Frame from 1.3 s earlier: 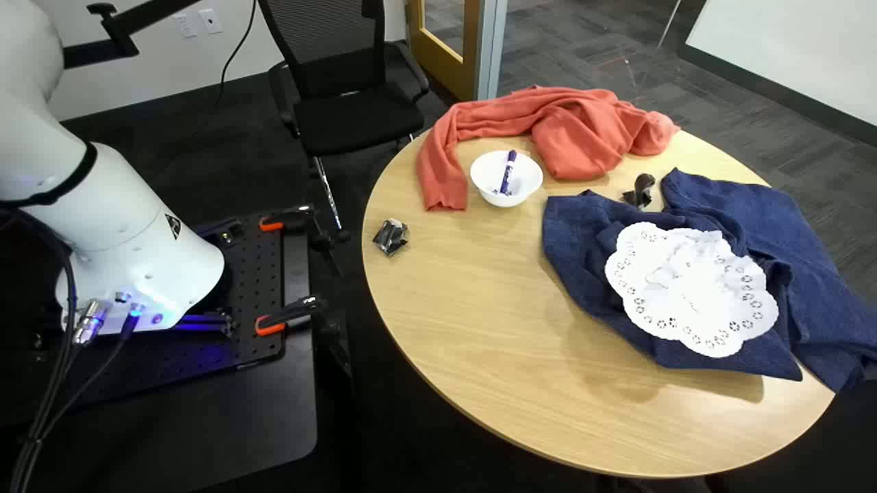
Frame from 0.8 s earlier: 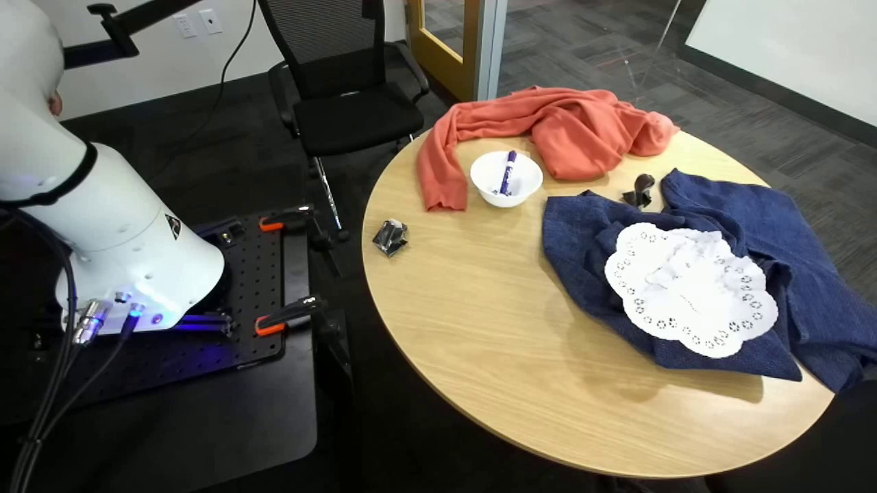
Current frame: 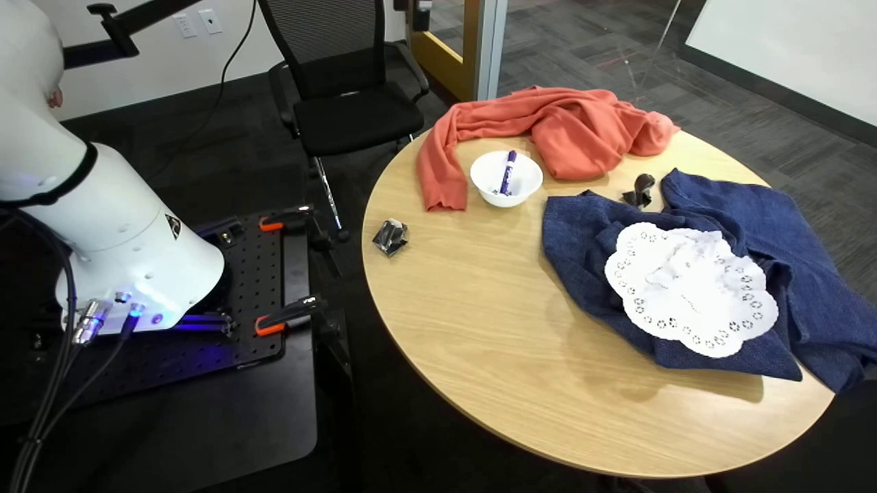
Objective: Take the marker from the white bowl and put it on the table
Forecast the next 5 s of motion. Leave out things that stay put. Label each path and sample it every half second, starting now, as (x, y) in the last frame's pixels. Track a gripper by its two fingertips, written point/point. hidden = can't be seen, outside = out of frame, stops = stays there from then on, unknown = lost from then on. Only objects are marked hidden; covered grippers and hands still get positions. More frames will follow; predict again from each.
purple marker: (507, 173) (507, 173) (507, 173) (507, 173) (507, 173) (507, 173) (507, 173) (507, 173) (507, 173) (509, 165) (515, 148)
gripper: (422, 30)/(403, 10) (483, 58)/(448, 38) (490, 63)/(453, 43) (504, 73)/(467, 54) (520, 123)/(483, 103) (521, 151)/(486, 133) (518, 165)/(486, 149) (514, 171)/(490, 158) (518, 178)/(495, 166) (520, 181)/(503, 172) (519, 174)/(513, 170)

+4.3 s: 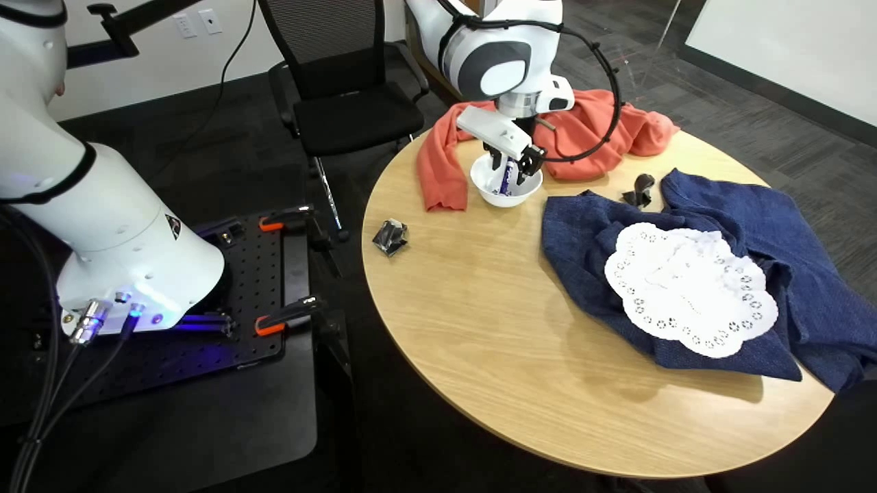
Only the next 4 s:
purple marker: (507, 173) (512, 156) (517, 139) (523, 132) (526, 167) (508, 217) (481, 253) stops
gripper: (520, 181)/(498, 168) (517, 179)/(510, 175) (523, 155)/(516, 151) (536, 125)/(530, 121) (537, 170)/(533, 164) (516, 232)/(514, 225) (490, 261)/(489, 253) (505, 260)/(503, 232) (519, 236)/(514, 199)

